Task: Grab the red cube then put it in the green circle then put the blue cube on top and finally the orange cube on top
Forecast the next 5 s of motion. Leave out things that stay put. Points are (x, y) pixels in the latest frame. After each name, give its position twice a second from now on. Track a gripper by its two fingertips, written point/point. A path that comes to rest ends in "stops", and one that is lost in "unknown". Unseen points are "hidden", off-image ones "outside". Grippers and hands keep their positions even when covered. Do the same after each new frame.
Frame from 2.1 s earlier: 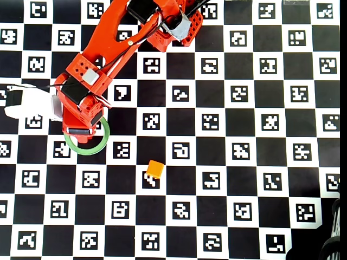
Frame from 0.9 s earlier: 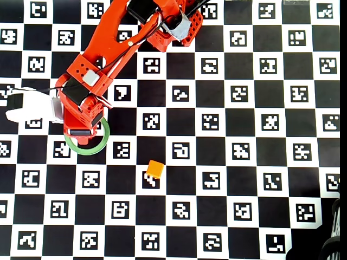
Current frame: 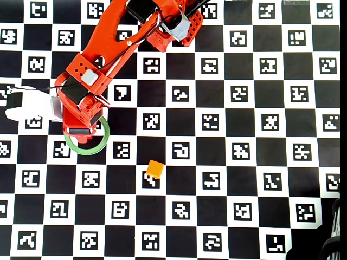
red robot gripper: (83, 139)/(83, 123) (83, 139)/(83, 123) (83, 139)/(83, 123) (83, 141)/(84, 123) (84, 149)/(84, 123) (84, 153)/(84, 123) (86, 148)/(85, 119) (86, 148)/(85, 118) (102, 153)/(103, 122) (133, 166)/(134, 134) (154, 178)/(154, 145)

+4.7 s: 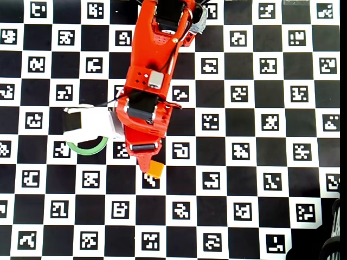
red robot gripper: (145, 171)/(145, 139) (161, 183)/(160, 150) (161, 187)/(162, 157) (155, 190)/(157, 162) (151, 191)/(155, 163) (151, 189)/(156, 164) (151, 184)/(156, 164) (152, 180)/(157, 164) (149, 175)/(155, 159) (147, 170)/(152, 154) (126, 162)/(130, 146)

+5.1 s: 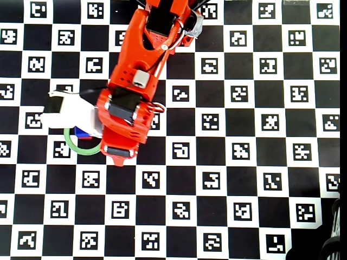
red robot gripper: (120, 160)/(123, 144) (99, 147)/(100, 131) (89, 137)/(89, 121) (82, 134)/(81, 118) (77, 135)/(76, 120) (77, 137)/(77, 121) (78, 137)/(78, 122) (80, 137)/(79, 122) (83, 138)/(82, 122) stops

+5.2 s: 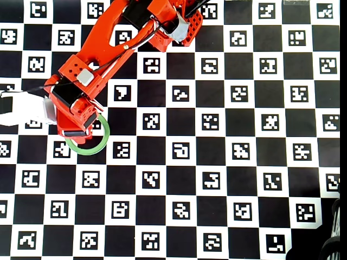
red robot gripper: (82, 139)/(81, 123) (80, 137)/(79, 121) (79, 138)/(79, 122) (79, 138)/(79, 122) (79, 150)/(79, 122) (81, 151)/(80, 118) (92, 143)/(93, 113) (114, 139)/(118, 112) (146, 138)/(150, 118) (165, 127)/(164, 114) (172, 117)/(168, 110)

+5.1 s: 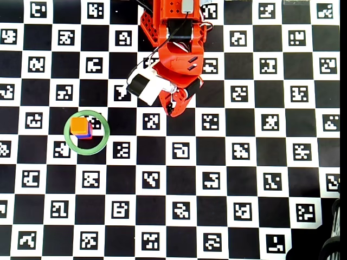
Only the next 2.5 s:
red robot gripper: (173, 115)/(169, 110) (172, 108)/(168, 104) (173, 101)/(168, 98) (174, 98)/(169, 96) (176, 93)/(171, 92) (177, 92)/(172, 91)

